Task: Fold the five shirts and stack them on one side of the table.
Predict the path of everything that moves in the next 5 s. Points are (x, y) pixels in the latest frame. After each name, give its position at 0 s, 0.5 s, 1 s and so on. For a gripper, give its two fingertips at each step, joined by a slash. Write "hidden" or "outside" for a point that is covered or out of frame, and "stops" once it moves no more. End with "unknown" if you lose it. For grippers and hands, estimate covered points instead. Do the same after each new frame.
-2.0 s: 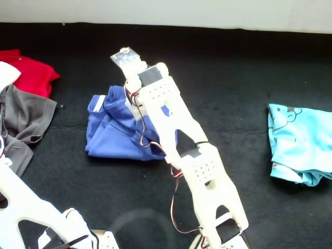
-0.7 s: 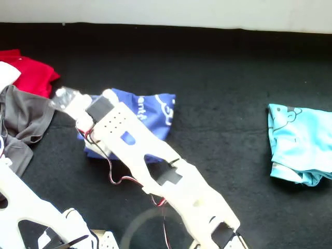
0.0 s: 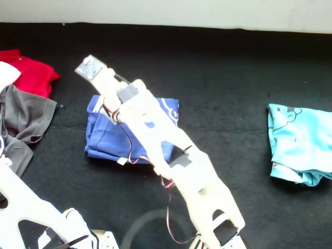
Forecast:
blue shirt with white print: (132, 127) (132, 127) (132, 127) (132, 127) (132, 127) (135, 128) (155, 126) (178, 123) stops
right gripper: (112, 110)/(120, 102) (104, 108)/(114, 98) (123, 106)/(135, 98) (142, 132)/(155, 129) (144, 141)/(156, 139) (155, 141)/(166, 139) (178, 128)/(187, 123) (204, 112)/(211, 103) (190, 115)/(198, 107) (168, 136)/(178, 130) (170, 134)/(184, 132)

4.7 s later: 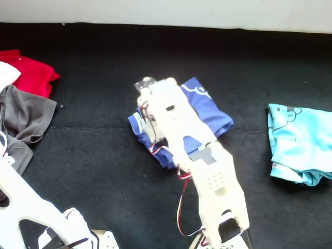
blue shirt with white print: (180, 122) (180, 122) (180, 122) (180, 122) (183, 122) (205, 122) (263, 125) (297, 123) (298, 132) (299, 137) (299, 137)
right gripper: (161, 145)/(171, 140) (176, 126)/(193, 127) (179, 121)/(198, 130) (179, 125)/(199, 141) (200, 135)/(205, 139) (231, 120)/(236, 123) (279, 119)/(285, 119) (310, 122)/(316, 122) (319, 138)/(326, 138) (316, 144)/(327, 142) (291, 150)/(307, 147)

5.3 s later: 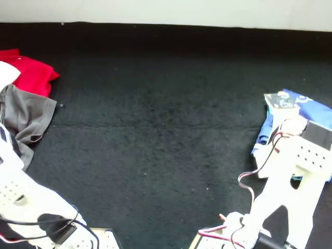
gray shirt: (17, 132) (17, 130) (40, 128) (92, 138) (118, 145) (118, 145) (118, 145) (118, 145) (117, 144) (113, 141) (113, 141)
left gripper: (18, 154)/(2, 161) (7, 137)/(4, 140) (52, 100)/(48, 101) (117, 108)/(104, 107) (119, 119)/(97, 117) (71, 130)/(50, 133) (159, 145)/(138, 139) (193, 148)/(172, 140) (160, 136)/(155, 134) (128, 107)/(120, 105) (116, 137)/(97, 133)
right gripper: (273, 169)/(288, 166) (273, 171)/(288, 168) (273, 171)/(288, 168) (264, 169)/(279, 165) (246, 163)/(261, 158) (214, 145)/(230, 139) (252, 148)/(268, 144) (258, 156)/(274, 154) stops

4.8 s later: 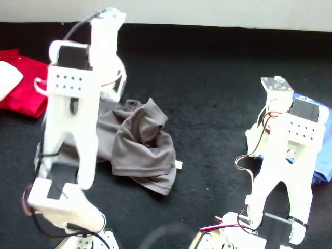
gray shirt: (113, 141) (113, 141) (113, 141) (113, 140) (111, 138) (106, 135) (94, 134) (61, 144) (61, 153) (68, 144) (75, 135)
left gripper: (117, 107)/(99, 104) (115, 182)/(94, 177) (123, 173)/(102, 170) (125, 168)/(115, 167) (118, 158)/(114, 157) (98, 138)/(93, 138) (82, 123)/(77, 123) outside (11, 153)/(8, 156) (54, 132)/(51, 134) (97, 111)/(93, 111)
right gripper: (258, 156)/(274, 154) (258, 156)/(274, 154) (258, 156)/(274, 154) (258, 156)/(274, 154) (257, 155)/(273, 153) (253, 154)/(269, 152) (243, 153)/(259, 149) (213, 149)/(228, 142) (204, 145)/(219, 138) (219, 146)/(234, 139) (234, 146)/(249, 139)

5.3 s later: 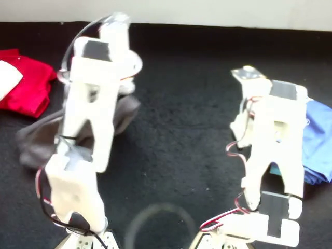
gray shirt: (79, 130) (150, 121) (164, 119) (164, 119) (164, 119) (164, 117) (172, 115) (192, 114) (213, 114) (211, 111) (210, 109)
left gripper: (123, 99)/(118, 98) (181, 113)/(163, 107) (78, 104)/(58, 108) (32, 131)/(13, 140) (29, 140)/(10, 149) (35, 141)/(15, 150) (56, 140)/(37, 146) (92, 138)/(74, 139) (128, 135)/(110, 132) (129, 120)/(112, 118) (130, 106)/(114, 105)
right gripper: (243, 146)/(258, 140) (255, 147)/(270, 142) (207, 129)/(220, 118) (149, 124)/(161, 111) (128, 126)/(134, 117) (128, 114)/(131, 109) (165, 93)/(169, 89) (229, 93)/(234, 89) (293, 93)/(298, 90) (287, 89)/(292, 86) (281, 85)/(286, 82)

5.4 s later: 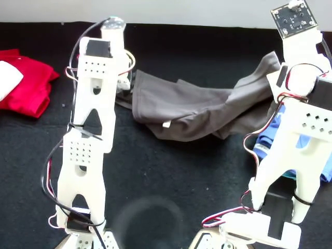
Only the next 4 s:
gray shirt: (208, 106) (209, 107) (210, 106) (205, 108) (195, 117) (194, 122) (196, 124) (198, 121) (198, 121)
left gripper: (130, 94)/(115, 94) (144, 119)/(135, 115) (147, 115)/(142, 113) (135, 122)/(130, 120) (121, 163)/(116, 159) (130, 157)/(121, 153) (141, 136)/(130, 132) (139, 114)/(132, 111) (136, 109)/(129, 106)
right gripper: (276, 81)/(281, 78) (276, 81)/(281, 78) (276, 81)/(281, 78) (275, 85)/(280, 81) (272, 92)/(278, 89) (276, 97)/(281, 94) (279, 102)/(284, 99) (277, 105)/(282, 102) (277, 105)/(282, 102)

